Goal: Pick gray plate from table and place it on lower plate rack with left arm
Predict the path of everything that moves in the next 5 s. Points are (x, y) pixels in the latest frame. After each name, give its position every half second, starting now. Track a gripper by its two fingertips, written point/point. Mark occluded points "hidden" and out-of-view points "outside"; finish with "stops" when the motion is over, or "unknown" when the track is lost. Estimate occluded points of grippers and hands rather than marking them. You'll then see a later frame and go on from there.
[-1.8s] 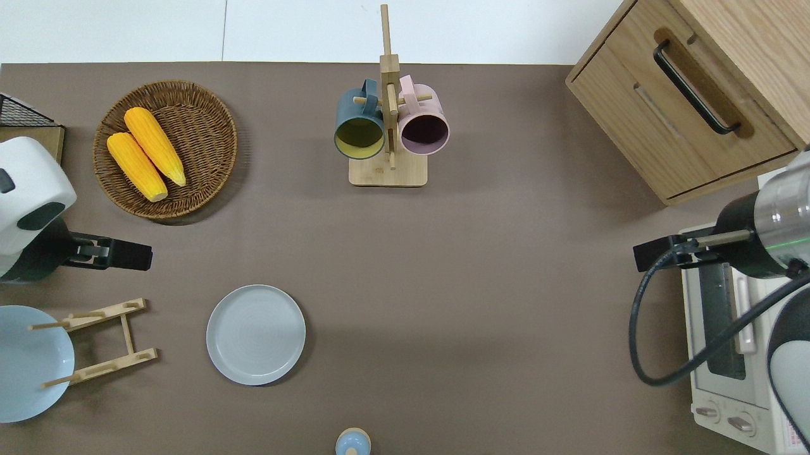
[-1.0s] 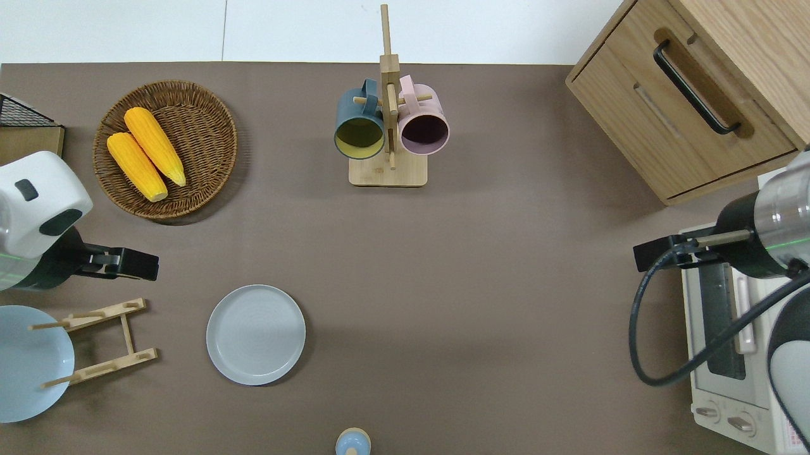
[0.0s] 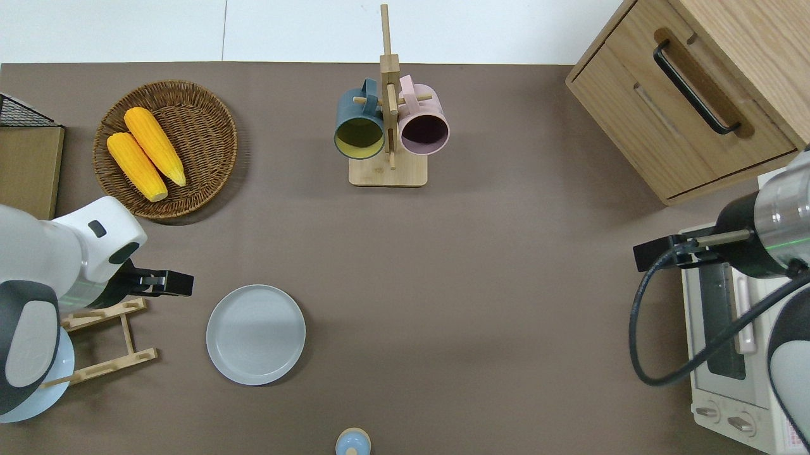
gray plate: (256, 335) (256, 335) (256, 335) (256, 335) (256, 335) (258, 335) (267, 334) (258, 330) (238, 324) (217, 317) (155, 323)
robot's left gripper: (187, 290)/(130, 289) (209, 305)/(157, 306) (223, 322)/(175, 323) (233, 332)/(187, 332) (243, 332)/(199, 331) (242, 330)/(204, 330) (233, 331)/(228, 330) (232, 334)/(232, 334) (220, 326)/(220, 326) (182, 320)/(182, 320) (104, 321)/(104, 321)

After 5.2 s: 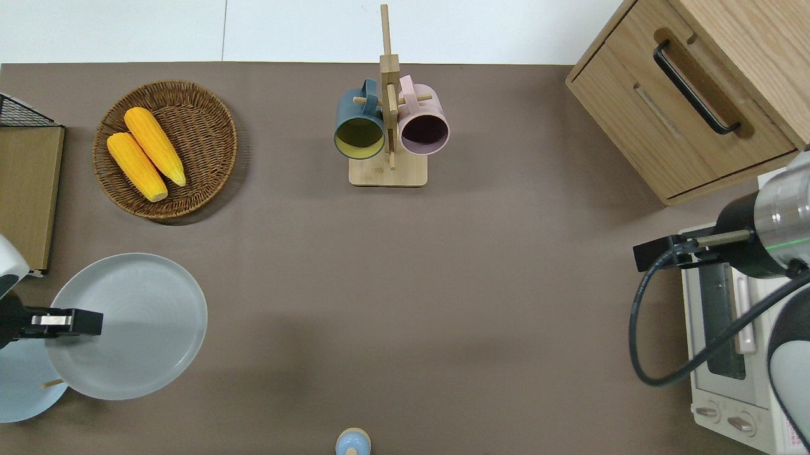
gray plate: (127, 326) (69, 347) (56, 359) (70, 361) hidden (87, 352) (89, 350) (91, 347) (90, 340) stops
robot's left gripper: (76, 330)/(76, 330) outside outside outside outside (16, 375)/(16, 375) (30, 372)/(27, 373) (54, 360)/(6, 373) (60, 319)/outside (83, 279)/outside (137, 260)/(58, 279)

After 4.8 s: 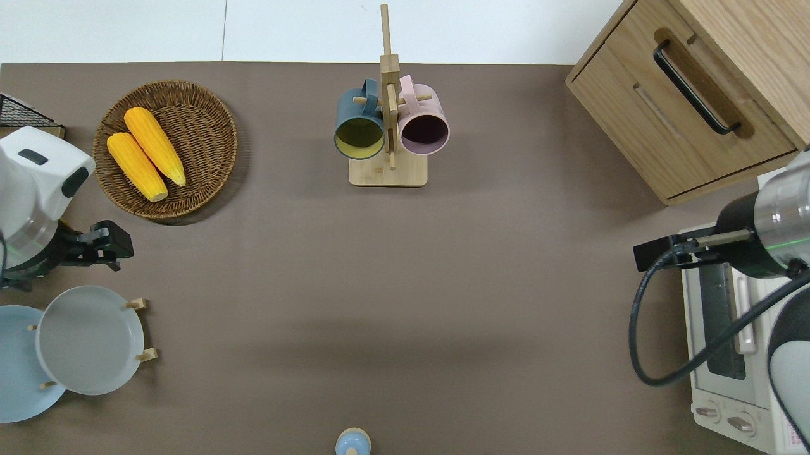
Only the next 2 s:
robot's left gripper: (114, 265)/(32, 285) (160, 263)/(84, 281) (172, 271)/(97, 285) (168, 276)/(97, 291) (165, 277)/(94, 292)

